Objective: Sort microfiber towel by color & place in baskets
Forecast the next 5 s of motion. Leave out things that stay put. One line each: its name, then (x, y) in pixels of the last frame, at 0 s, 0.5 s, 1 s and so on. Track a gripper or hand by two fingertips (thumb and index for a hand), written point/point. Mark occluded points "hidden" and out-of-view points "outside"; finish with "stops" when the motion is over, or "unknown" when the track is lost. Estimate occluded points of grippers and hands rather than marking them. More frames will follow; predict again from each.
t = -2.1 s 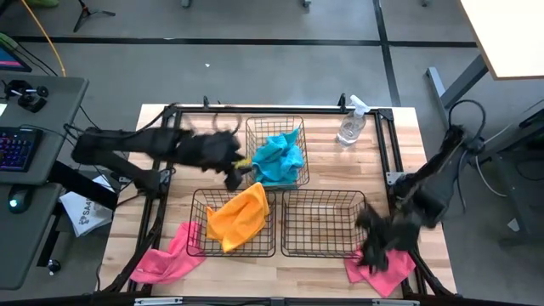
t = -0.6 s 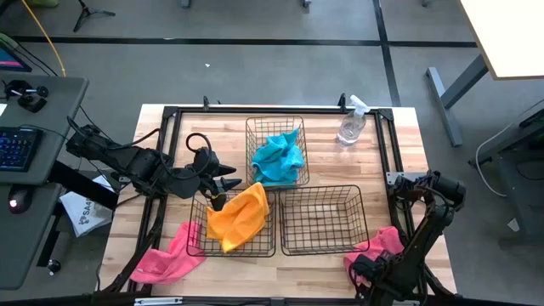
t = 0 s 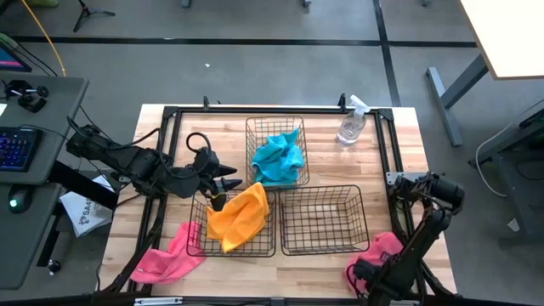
pink microfiber towel: (378, 264) (347, 303) (301, 231) (328, 215) (314, 220) (308, 224) stops
robot's left gripper: (237, 171)/(242, 180) (238, 167)/(243, 177) (249, 176)/(249, 189) (240, 170)/(240, 184) (239, 175)/(239, 189) (235, 188)/(234, 202) (194, 279)/(192, 286) (167, 271)/(168, 278) (172, 258)/(177, 272) (168, 254)/(174, 267) (171, 256)/(173, 261)
robot's right gripper: (374, 286)/(375, 283) (357, 302)/(357, 302) (325, 230)/(325, 230) (344, 196)/(344, 196) (321, 219)/(321, 218) (322, 231)/(328, 218) (319, 224)/(327, 208) (315, 214)/(324, 199) stops

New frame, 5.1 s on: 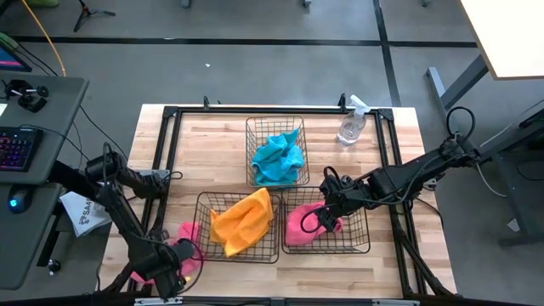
pink microfiber towel: (172, 259) (195, 255) (218, 250) (297, 224) (330, 222) (327, 229) stops
robot's left gripper: (172, 261)/(172, 263) (161, 273)/(161, 273) (196, 252)/(196, 252) (297, 198)/(297, 198) (330, 223)/(330, 223) (327, 212)/(327, 219) (299, 169)/(300, 183) (256, 162)/(258, 172) (226, 167)/(226, 169) (222, 168)/(222, 169) (222, 168)/(222, 169)
robot's right gripper: (315, 213)/(324, 199) (316, 213)/(325, 199) (321, 222)/(327, 206) (338, 198)/(343, 183) (341, 184)/(348, 169) (341, 185)/(348, 169) (341, 185)/(348, 169) (340, 191)/(346, 175) (339, 186)/(346, 175) (353, 187)/(356, 182) (354, 178)/(354, 178)

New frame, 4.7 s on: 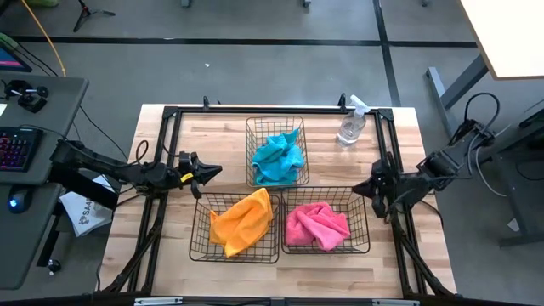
robot's right gripper: (352, 190)/(352, 189) (362, 164)/(362, 164) (352, 175)/(352, 175) (345, 174)/(345, 174) (341, 173)/(341, 173) stops

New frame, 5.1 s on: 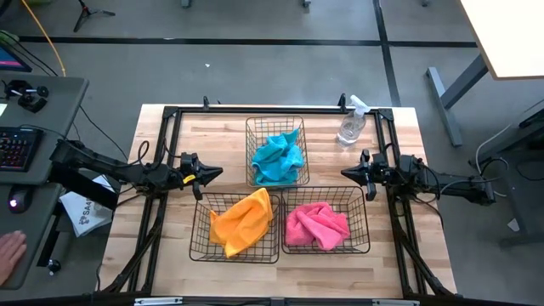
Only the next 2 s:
human hand: (0, 241)/(12, 234) (0, 207)/(25, 196) (0, 200)/(20, 185) stops

